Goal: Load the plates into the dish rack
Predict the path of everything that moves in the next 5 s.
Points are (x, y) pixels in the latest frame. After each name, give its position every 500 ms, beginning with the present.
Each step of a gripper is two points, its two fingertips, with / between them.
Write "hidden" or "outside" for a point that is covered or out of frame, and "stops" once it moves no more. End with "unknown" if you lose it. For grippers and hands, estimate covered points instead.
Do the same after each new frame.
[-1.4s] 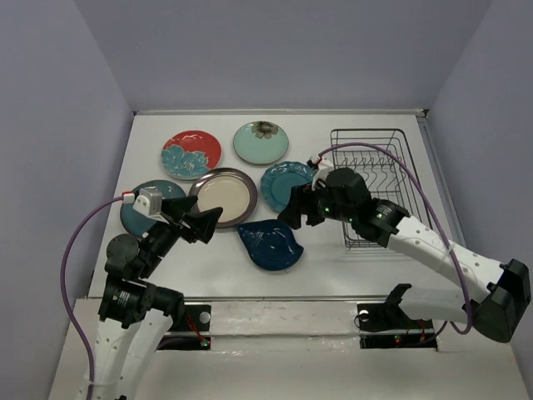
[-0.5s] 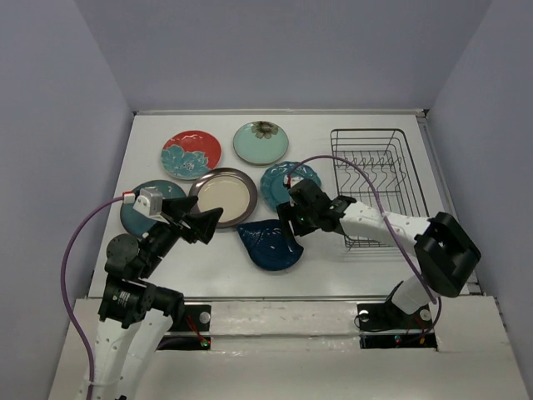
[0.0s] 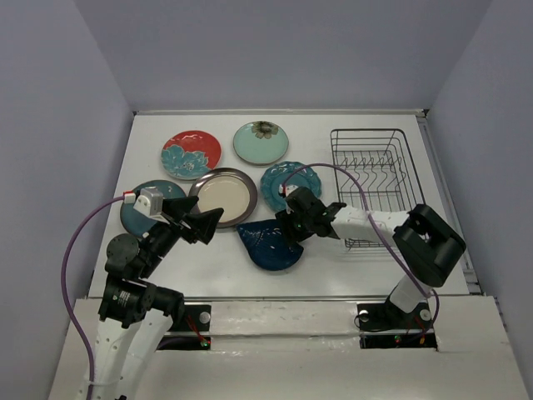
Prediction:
dark blue leaf-shaped plate: (270, 244) (301, 215) (333, 186) (354, 167) hidden (356, 147) (353, 152) hidden hidden (349, 165) (349, 165)
robot's right gripper: (281, 242)/(293, 236) (285, 241)/(285, 241) (344, 161)/(344, 161) (379, 150)/(379, 150) (375, 140)/(375, 139) (369, 136)/(369, 136) (361, 144)/(362, 144) (351, 160)/(359, 159) (335, 144)/(362, 145) (244, 209)/(263, 212) (240, 210)/(252, 220)

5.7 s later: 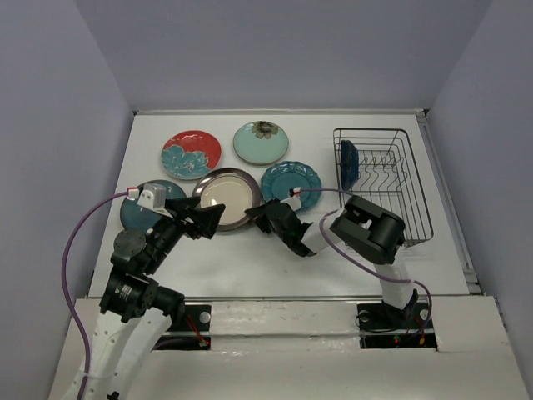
cream plate with metallic rim: (226, 199) (258, 167) (368, 113) (389, 127) (371, 138) (369, 143) (367, 148) (363, 153) (362, 156) stops
robot's left gripper: (199, 197)/(223, 204) (199, 197)/(223, 204) (198, 198)/(221, 206) (197, 199)/(221, 207) (197, 199)/(221, 207) (197, 199)/(221, 207) (198, 199)/(221, 206) (198, 199)/(221, 206) (204, 198)/(227, 202) (235, 203)/(253, 198) (255, 202)/(269, 195)
robot's right gripper: (247, 210)/(248, 210) (285, 173)/(285, 173) (420, 120)/(420, 121) (404, 133)/(404, 133) (388, 143)/(388, 143) (389, 141)/(389, 141) (390, 145)/(390, 145) (380, 152)/(380, 152) (370, 154)/(377, 155) (363, 148)/(391, 154) (352, 160)/(378, 163)

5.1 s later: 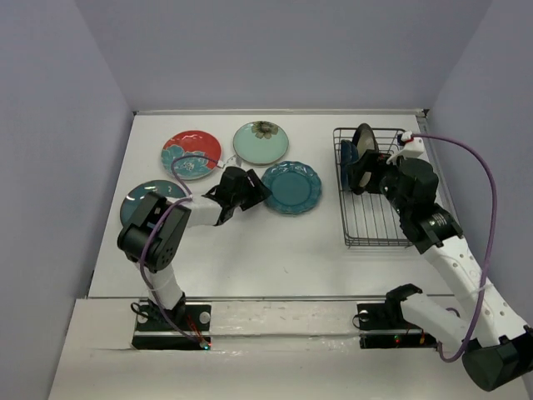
teal scalloped plate: (291, 188) (292, 189) (279, 197) (276, 186) (282, 190) (286, 193) (312, 165) (376, 136) (411, 134) (399, 149) (388, 153)
robot's left gripper: (260, 197)/(272, 190) (271, 184)/(271, 184) (252, 194)/(252, 193) (245, 184)/(246, 183) (251, 186)/(251, 185) (250, 182)/(254, 177) (206, 168)/(224, 168) (212, 205)/(234, 206) (214, 205)/(236, 209) stops
robot's right gripper: (348, 164)/(373, 167) (344, 168)/(367, 170) (327, 178)/(348, 177) (313, 185)/(331, 183) (304, 188)/(319, 189) (302, 189)/(303, 190) (315, 177)/(316, 177) (409, 115)/(413, 117) (429, 134)/(433, 136) (410, 150)/(414, 151) (402, 152)/(405, 152)

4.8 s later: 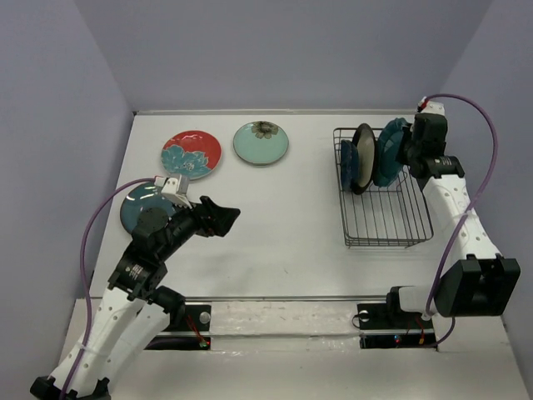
teal scalloped plate: (391, 152) (383, 154) (379, 159) stops
light green plate with flower: (261, 143) (261, 143) (261, 143) (261, 143) (261, 143) (261, 143) (261, 143) (260, 142) (266, 145) (273, 107) (376, 72)
robot's left gripper: (217, 206)/(239, 209) (217, 206)/(239, 209) (217, 206)/(239, 209) (215, 205)/(237, 208) (203, 198)/(227, 200) stops
robot's right gripper: (403, 150)/(407, 150) (395, 150)/(399, 151) (386, 154)/(392, 154) (397, 131)/(414, 135) (291, 125)/(308, 128) (274, 153)/(287, 163) (275, 160)/(282, 172) (267, 158)/(268, 161) (275, 162)/(275, 162) (289, 125)/(289, 125) (387, 89)/(387, 89)

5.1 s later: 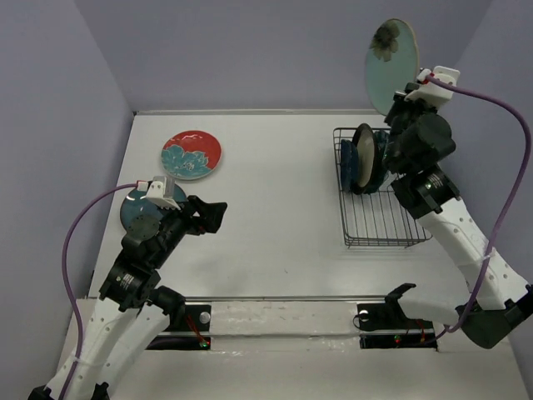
light green plate with flower: (391, 68) (433, 92) (415, 129) (403, 146) (394, 159) (388, 164) stops
robot's left gripper: (200, 201)/(225, 203) (201, 201)/(225, 203) (201, 201)/(225, 203) (201, 201)/(226, 203) (202, 201)/(226, 203) (202, 201)/(227, 203) (202, 201)/(227, 202) (195, 198)/(221, 195) (167, 185)/(193, 176) (171, 189)/(197, 180) (178, 189)/(203, 182)
robot's right gripper: (407, 86)/(408, 86) (448, 100)/(448, 100) (421, 142)/(421, 142) (411, 160)/(411, 161) (409, 157)/(409, 157) (400, 164)/(400, 164) (396, 149)/(419, 156) (363, 131)/(386, 137) (243, 178)/(255, 178) (220, 169)/(230, 174) (212, 158)/(220, 166)

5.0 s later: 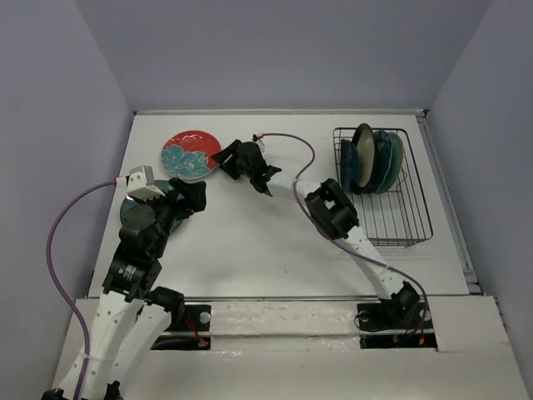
red plate with teal flower: (191, 154) (191, 154) (197, 159) (218, 148) (356, 89) (417, 117) (419, 138) (418, 146) (413, 144) (409, 141) (407, 140)
robot's left gripper: (177, 189)/(203, 182) (178, 188)/(203, 182) (177, 188)/(203, 182) (173, 188)/(199, 181) (180, 186)/(205, 182) (191, 188)/(216, 187) (195, 189)/(221, 189) stops
robot's right gripper: (213, 158)/(221, 166) (210, 160)/(212, 163) (219, 165)/(219, 165) (240, 148)/(240, 148) (374, 97)/(374, 98) (446, 117)/(447, 117) (462, 127)/(463, 127) (437, 142)/(437, 142) (428, 138)/(429, 138) (425, 138)/(425, 138) (425, 132)/(426, 132)

